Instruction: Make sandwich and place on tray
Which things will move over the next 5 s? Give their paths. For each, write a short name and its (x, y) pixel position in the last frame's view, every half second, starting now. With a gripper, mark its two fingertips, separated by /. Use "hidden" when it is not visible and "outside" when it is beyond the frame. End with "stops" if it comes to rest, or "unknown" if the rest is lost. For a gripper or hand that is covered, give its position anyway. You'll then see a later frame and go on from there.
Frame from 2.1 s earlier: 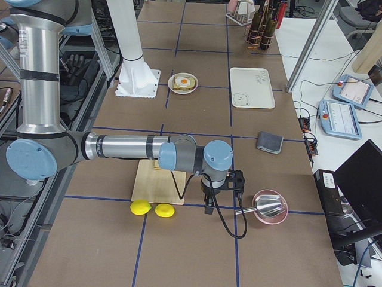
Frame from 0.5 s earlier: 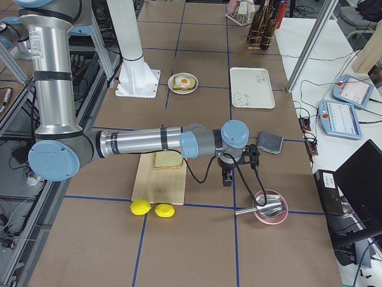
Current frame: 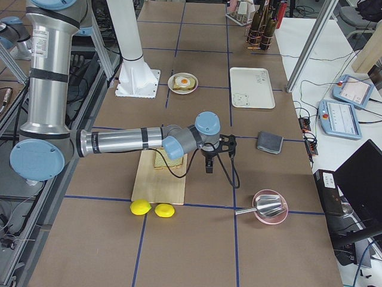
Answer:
plain bread slice: (168, 160) (168, 160) (168, 160) (168, 160) (168, 160) (168, 160) (168, 160) (169, 157) (171, 153) (178, 139) (192, 113)
robot's left gripper: (227, 2)/(228, 7) (225, 8)/(225, 12) (225, 9)/(225, 13) (225, 10)/(226, 14) (225, 10)/(226, 14) (225, 10)/(226, 13) (225, 10)/(226, 13) (225, 9)/(226, 13) (225, 9)/(226, 13) (225, 9)/(226, 13) (224, 14)/(224, 17)
robot's right gripper: (213, 151)/(212, 169) (189, 144)/(187, 160) (182, 150)/(180, 166) (178, 155)/(177, 171) (172, 157)/(171, 172) (168, 160)/(167, 172) (167, 160)/(167, 172) (167, 165)/(166, 168) (168, 161)/(168, 162) (172, 149)/(172, 150) (189, 121)/(189, 122)

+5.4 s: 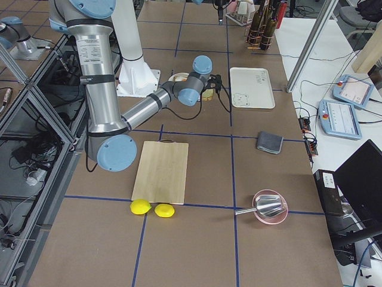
plain bread slice: (202, 94) (195, 79) (189, 76) (187, 77) stops
robot's left gripper: (220, 22)/(220, 26) (216, 30)/(216, 33) (215, 31)/(216, 35) (215, 32)/(216, 35) (215, 33)/(215, 37) (209, 43)/(211, 46) (195, 58)/(197, 62) (187, 69)/(187, 72) (184, 72)/(184, 75) (180, 76)/(181, 78) (182, 76)/(182, 76)
robot's right gripper: (198, 97)/(198, 98) (191, 80)/(191, 81) (186, 80)/(186, 81) (186, 81)/(186, 82) (185, 82)/(186, 85) (192, 76)/(192, 86) (204, 79)/(204, 90) (208, 82)/(209, 93) stops

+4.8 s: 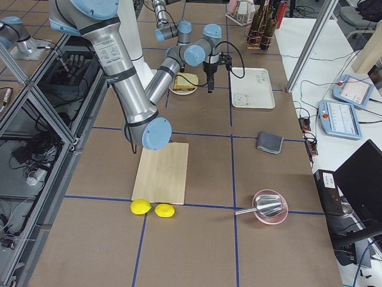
plain bread slice: (186, 80) (190, 77) (194, 75) (203, 73) (228, 73) (248, 73) (256, 75) stops
round white plate: (183, 83) (187, 81) (191, 79) (201, 78) (225, 78) (245, 79) (254, 81) stops
bread slice with fried egg: (184, 83) (188, 81) (192, 79) (201, 78) (225, 78) (244, 79) (252, 81) stops
robot's left gripper: (181, 76)/(181, 77) (183, 75)/(183, 75) (185, 72)/(185, 72) (195, 69)/(195, 69) (217, 71)/(217, 71) (232, 74)/(232, 74) (239, 78)/(240, 78) (238, 78)/(240, 78) (226, 65)/(235, 65) (217, 45)/(223, 47) (222, 24)/(223, 29)
robot's right gripper: (208, 81)/(210, 93) (209, 83)/(210, 94) (206, 90)/(208, 102) (205, 102)/(209, 114) (210, 124)/(215, 138) (214, 141)/(220, 157) (215, 142)/(221, 158) (216, 141)/(223, 157) (216, 141)/(223, 157) (219, 153)/(223, 171) (218, 160)/(220, 180)

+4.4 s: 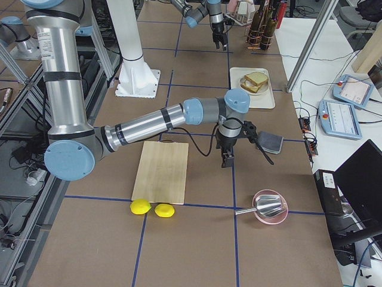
robot's left gripper: (218, 49)/(224, 51) (221, 28)/(223, 33) (225, 11)/(224, 17) outside/(219, 5) outside stops
robot's right gripper: (218, 149)/(224, 167) (218, 160)/(221, 180) (216, 163)/(218, 183) (212, 172)/(212, 193) (207, 180)/(205, 201) (205, 182)/(203, 204) (207, 187)/(204, 209) stops

